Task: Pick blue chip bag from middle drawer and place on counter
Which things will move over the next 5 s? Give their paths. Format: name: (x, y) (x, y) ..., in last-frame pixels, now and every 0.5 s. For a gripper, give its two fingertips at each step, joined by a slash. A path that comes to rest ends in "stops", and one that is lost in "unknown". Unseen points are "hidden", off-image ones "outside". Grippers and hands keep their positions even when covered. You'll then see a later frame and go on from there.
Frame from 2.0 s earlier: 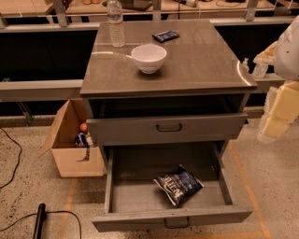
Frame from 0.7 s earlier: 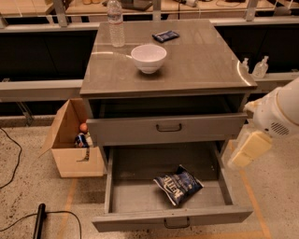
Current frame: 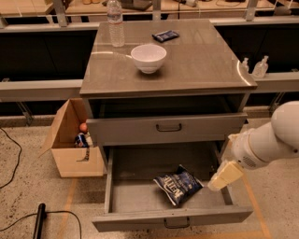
robot gripper: (211, 187)/(221, 162) (201, 185)/(212, 162) (192, 183)/(204, 162) (181, 182)/(194, 163) (168, 185)/(183, 166) (165, 191)/(179, 172) (161, 195)/(176, 176) (164, 195)/(178, 176) (168, 196)/(181, 176) (171, 192)/(180, 180) (172, 191)/(178, 183)

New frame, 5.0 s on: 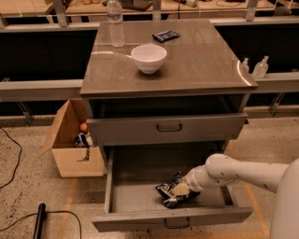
blue chip bag: (178, 191) (180, 184) (189, 174) (201, 163) (214, 145) (220, 119) (223, 94) (218, 74) (210, 60) (202, 56) (195, 58)
robot gripper: (172, 191)/(178, 183) (177, 183)/(183, 174) (187, 173)/(194, 164) (200, 162)/(208, 153) (214, 143)/(222, 134) (222, 118)/(230, 108) (227, 93)/(235, 83) (222, 73)/(230, 62) (213, 59)/(221, 49) (205, 55)/(213, 45) (198, 56)/(205, 47)

